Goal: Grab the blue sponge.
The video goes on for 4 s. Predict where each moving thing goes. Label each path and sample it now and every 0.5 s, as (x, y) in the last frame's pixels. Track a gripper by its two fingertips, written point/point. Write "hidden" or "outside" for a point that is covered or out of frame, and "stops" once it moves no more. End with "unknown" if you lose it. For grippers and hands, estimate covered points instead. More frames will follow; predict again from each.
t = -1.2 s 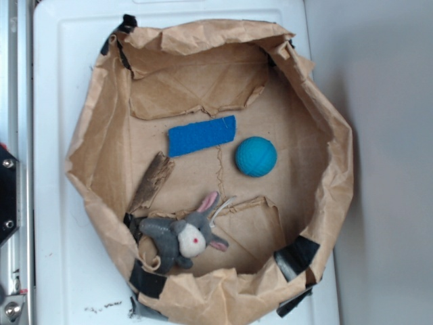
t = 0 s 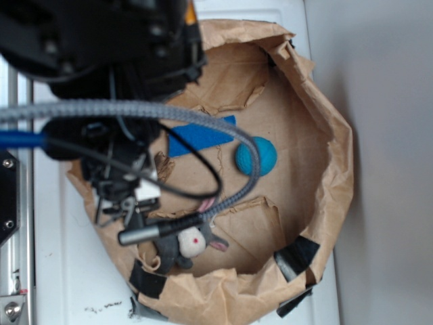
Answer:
teal rubber ball: (256, 156) (255, 157) (255, 157) (255, 158) (254, 160) (252, 152) (254, 147) (253, 152) (252, 159)
black robot gripper: (139, 176)/(139, 121) (158, 161)/(157, 110) (177, 146)/(175, 100) (194, 139)/(191, 96) (205, 162)/(202, 122) (197, 164)/(194, 121) (205, 157)/(201, 122) (201, 154)/(198, 124) (194, 154)/(191, 126)

